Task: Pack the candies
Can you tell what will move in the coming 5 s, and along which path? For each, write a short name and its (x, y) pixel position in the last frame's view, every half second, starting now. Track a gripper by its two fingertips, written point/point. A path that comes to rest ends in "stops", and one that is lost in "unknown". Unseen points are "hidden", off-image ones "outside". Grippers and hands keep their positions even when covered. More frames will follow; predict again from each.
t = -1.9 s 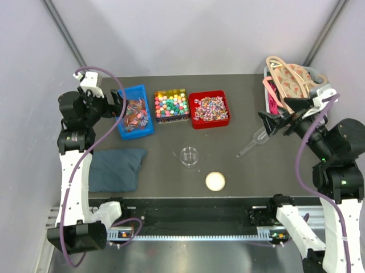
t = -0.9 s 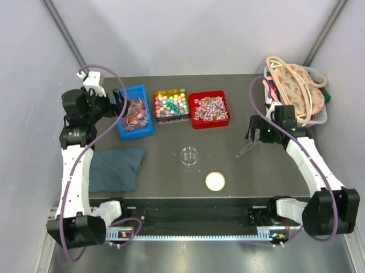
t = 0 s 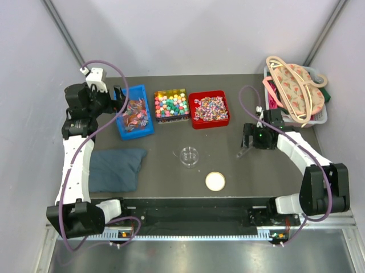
clear plastic scoop: (258, 139) (257, 139) (254, 138) (249, 137) (246, 138) (246, 139) (246, 139) (245, 139) (244, 139) (243, 139) (238, 144)
robot's right gripper: (243, 146)/(260, 147) (239, 151)/(256, 151) (238, 150)/(252, 148) (240, 151)/(249, 149) (244, 154)/(250, 151) (249, 157)/(257, 153) (246, 151)/(259, 145) (242, 148)/(255, 143) (245, 146)/(253, 143) (245, 146)/(249, 145) (241, 150)/(244, 149)

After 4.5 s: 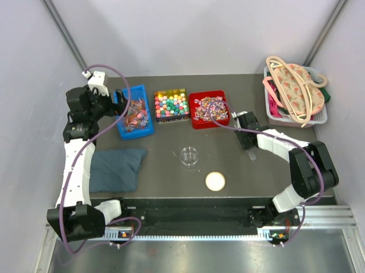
clear plastic scoop: (243, 139) (238, 144) (231, 150) (229, 152) (229, 151) (231, 146) (232, 145) (233, 140) stops
robot's right gripper: (245, 146)/(249, 145) (241, 151)/(244, 150) (237, 158)/(239, 156) (233, 160)/(241, 155) (234, 157)/(242, 151) (238, 152)/(247, 148) (239, 150)/(248, 146) (239, 146)/(248, 142) stops

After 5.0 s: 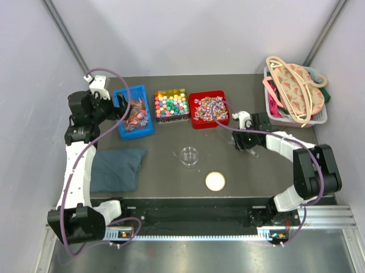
clear plastic scoop: (234, 139) (235, 137) (232, 132) (220, 118) (211, 122) (206, 124) stops
robot's left gripper: (113, 103)/(132, 106) (114, 105)/(133, 107) (117, 105)/(136, 108) (158, 102)/(170, 110) (182, 109)/(189, 116) (192, 116)/(198, 123) (196, 123)/(198, 124) (198, 126)/(198, 126) (198, 127)/(198, 127) (192, 121)/(195, 129) (152, 99)/(164, 106)
robot's right gripper: (236, 147)/(245, 142) (235, 146)/(242, 141) (238, 142)/(241, 140) (229, 123)/(232, 120) (225, 127)/(227, 124) (220, 129)/(222, 125) (215, 131)/(216, 127) (213, 134)/(217, 125) (214, 133)/(216, 129) (214, 131)/(216, 127) (218, 130)/(220, 126)

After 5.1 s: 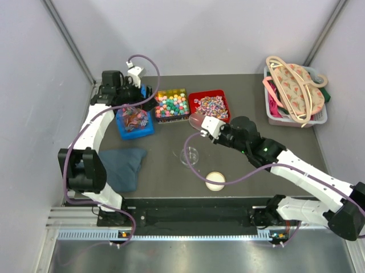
clear plastic scoop: (206, 126) (205, 129) (205, 129) (205, 130) (204, 130) (203, 129) (201, 128) (196, 125) (190, 122) (184, 120) (175, 118)
blue candy bin: (134, 113) (134, 113) (134, 113) (134, 113) (134, 116) (136, 119) (138, 118) (137, 120) (136, 120) (137, 120) (139, 120)
robot's left gripper: (144, 97)/(158, 104) (114, 79)/(131, 86) (116, 82)/(129, 92) (118, 91)/(127, 99) (121, 96)/(126, 100) (116, 101)/(122, 104) (110, 111)/(121, 113) (110, 105)/(122, 110) (121, 100)/(130, 107) (125, 105)/(130, 110) (123, 106)/(129, 109)
robot's right gripper: (217, 131)/(219, 127) (216, 134)/(218, 130) (216, 134)/(218, 130) (216, 135)/(217, 131) (215, 135)/(217, 131) (214, 135)/(216, 131) (212, 134)/(214, 130) (207, 132)/(208, 128) (202, 125)/(204, 120) (200, 125)/(201, 120) (192, 123)/(193, 119)

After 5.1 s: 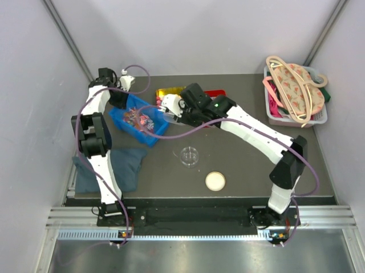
clear plastic scoop: (174, 118) (160, 118) (159, 120) (159, 120) (157, 119) (149, 116) (149, 119) (148, 120) (147, 120) (147, 122) (148, 125)
blue candy bin: (139, 120) (141, 120) (142, 121) (143, 122) (144, 123) (145, 119) (149, 120) (150, 121) stops
robot's left gripper: (124, 107)/(126, 108) (125, 110)/(127, 111) (124, 113)/(127, 114) (127, 116)/(128, 116) (127, 115)/(128, 115) (132, 109)/(134, 109) (134, 110)/(136, 111) (132, 111)/(134, 111) (131, 111)/(133, 112) (132, 112)/(134, 112) (134, 114)/(135, 114)
robot's right gripper: (189, 122)/(191, 118) (178, 122)/(179, 118) (179, 124)/(180, 120) (179, 124)/(180, 120) (182, 120)/(183, 116) (181, 126)/(181, 122) (184, 131)/(184, 127) (181, 127)/(180, 123) (175, 130)/(174, 126) (169, 132)/(170, 128) (163, 132)/(164, 129)

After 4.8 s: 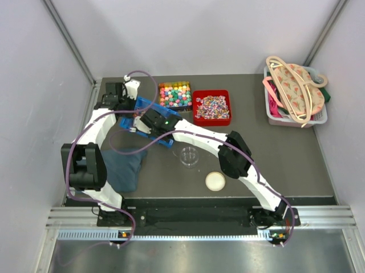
clear plastic scoop: (148, 124) (148, 125) (163, 123) (171, 128) (186, 136) (199, 146) (204, 151) (202, 152) (201, 152) (199, 153) (198, 153)
robot's right gripper: (166, 132)/(167, 129) (163, 133)/(164, 130) (174, 129)/(175, 125) (176, 132)/(177, 128) (193, 141)/(194, 137) (209, 149)/(209, 145) (218, 153)/(218, 149) (219, 149)/(218, 145) (222, 148)/(221, 144) (220, 148)/(219, 144) (220, 146)/(219, 142)

